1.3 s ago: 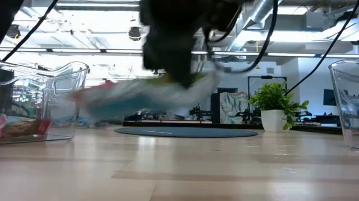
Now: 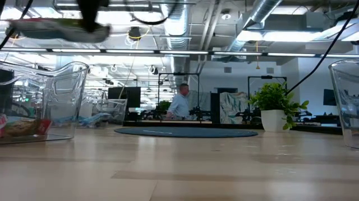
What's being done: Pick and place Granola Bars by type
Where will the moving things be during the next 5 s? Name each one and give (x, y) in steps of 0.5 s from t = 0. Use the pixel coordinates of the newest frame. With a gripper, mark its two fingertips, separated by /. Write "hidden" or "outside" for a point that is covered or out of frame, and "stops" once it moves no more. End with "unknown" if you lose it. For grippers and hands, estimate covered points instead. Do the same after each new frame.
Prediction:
green and white wrapped granola bar: (59, 30) (44, 62) (29, 95) (17, 121) stops
robot's left gripper: (95, 32)/(95, 31) (34, 35)/(34, 34) (35, 38)/(35, 36) outside outside outside outside outside outside outside outside
robot's right gripper: outside outside/(357, 45) (356, 47)/(343, 46) outside/(307, 0) outside outside/(282, 2) (269, 12)/(277, 13) (255, 12)/(254, 15) outside outside outside

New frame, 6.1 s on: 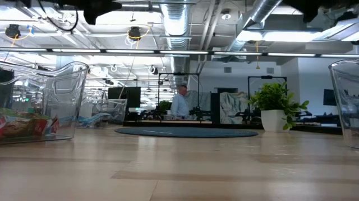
robot's left gripper: (123, 5)/outside (109, 2)/outside (101, 8)/outside (100, 18)/(97, 9) (97, 20)/(93, 10) (97, 24)/(93, 14) (99, 54)/(97, 45) (99, 56)/(97, 45) (97, 53)/(91, 47) (95, 51)/(88, 46) (94, 50)/(85, 46)
robot's right gripper: outside outside/(285, 8) (297, 3)/(283, 19) (294, 15)/(280, 30) (292, 17)/(279, 31) (292, 16)/(280, 30) (290, 20)/(279, 35) (289, 24)/(278, 40) (289, 42)/(278, 52) (291, 44)/(278, 52) (291, 44)/(278, 52)

